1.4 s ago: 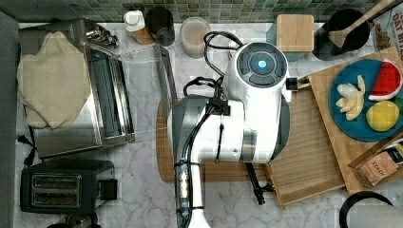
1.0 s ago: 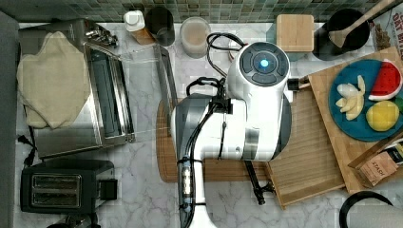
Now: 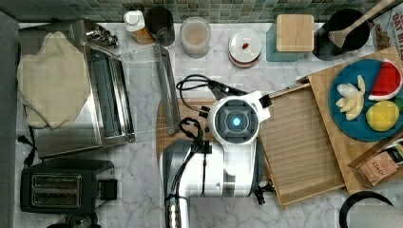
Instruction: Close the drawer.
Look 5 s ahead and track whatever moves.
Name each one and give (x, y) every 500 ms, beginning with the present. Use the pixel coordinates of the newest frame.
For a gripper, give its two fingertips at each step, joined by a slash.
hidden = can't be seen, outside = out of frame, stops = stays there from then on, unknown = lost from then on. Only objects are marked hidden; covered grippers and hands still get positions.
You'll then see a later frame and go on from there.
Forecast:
wooden drawer with black handle: (295, 144) (295, 144) (295, 144) (295, 144) (296, 144) (300, 143) (313, 139) (337, 131) (349, 127) (352, 126) (352, 126)
gripper: (226, 121)/(221, 119) (220, 127)/(215, 127) (225, 144)/(220, 145) (230, 159)/(226, 160) (238, 155)/(233, 157) (245, 152)/(240, 155) (255, 147)/(250, 150) (279, 139)/(274, 141) (298, 135)/(293, 136) (300, 136)/(295, 138) (301, 137)/(297, 139)

